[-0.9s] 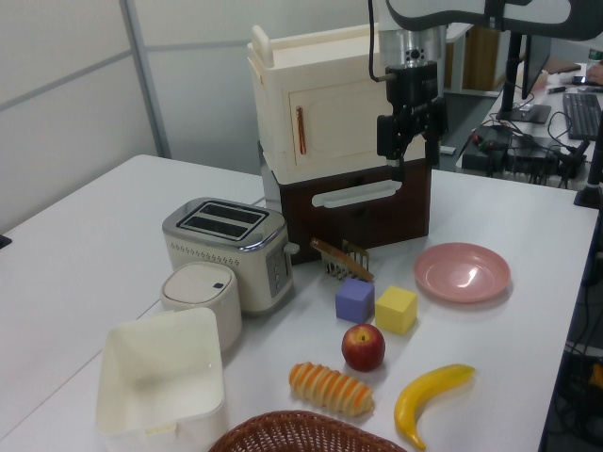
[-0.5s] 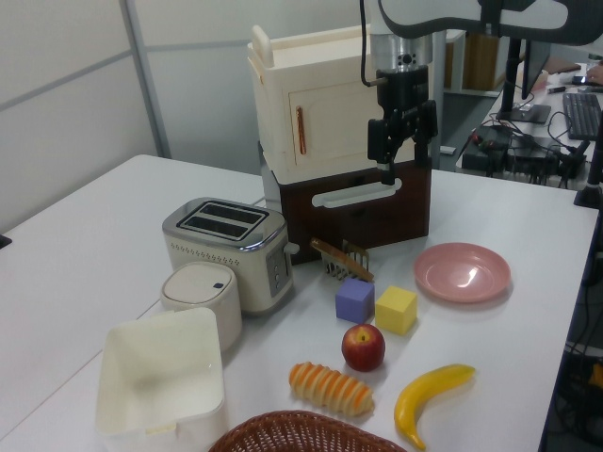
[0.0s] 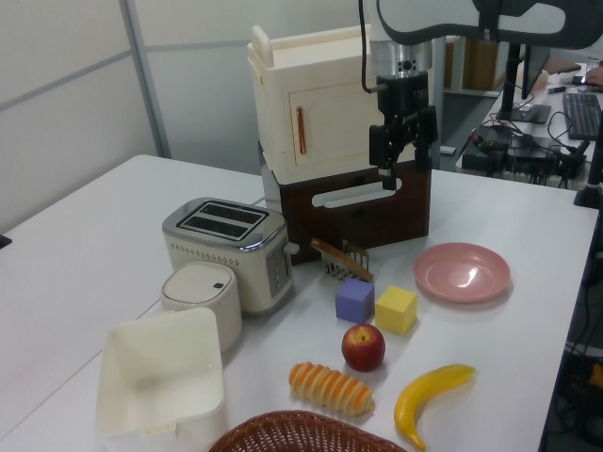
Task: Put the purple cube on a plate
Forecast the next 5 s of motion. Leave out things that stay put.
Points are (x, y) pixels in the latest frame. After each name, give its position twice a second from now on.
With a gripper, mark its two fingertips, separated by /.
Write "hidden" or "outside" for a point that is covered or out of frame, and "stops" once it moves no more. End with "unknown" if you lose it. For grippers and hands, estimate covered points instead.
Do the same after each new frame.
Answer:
purple cube: (355, 300) (355, 300) (355, 300) (355, 300) (355, 300) (355, 300) (352, 301) (352, 301) (352, 302) (350, 290) (372, 259)
gripper: (422, 172)/(391, 189) (389, 196)/(366, 218) (397, 232)/(381, 257) (382, 243)/(367, 270) (377, 257)/(357, 281) (369, 272)/(349, 297) (360, 283)/(341, 309) (360, 283)/(342, 309) (364, 293)/(348, 314) (360, 292)/(348, 309) (374, 252)/(359, 268)

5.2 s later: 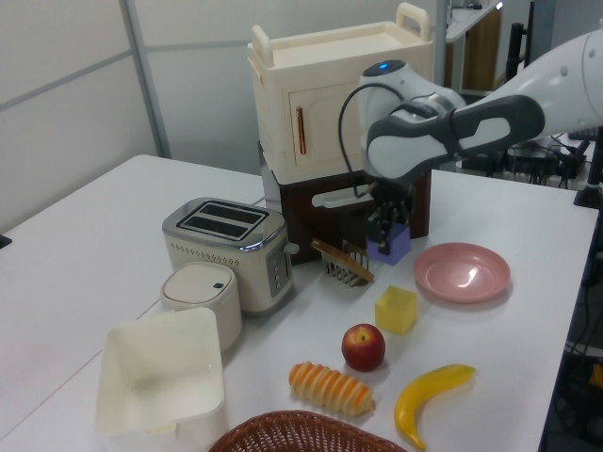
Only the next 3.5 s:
purple cube: (388, 242) (436, 233) (443, 244) (452, 255) (462, 260) stops
gripper: (400, 237)/(384, 253) (450, 228)/(432, 242) (457, 240)/(439, 253) (465, 247)/(447, 260) (470, 240)/(443, 261) (460, 229)/(433, 250) (415, 184)/(386, 204) (389, 199)/(361, 223)

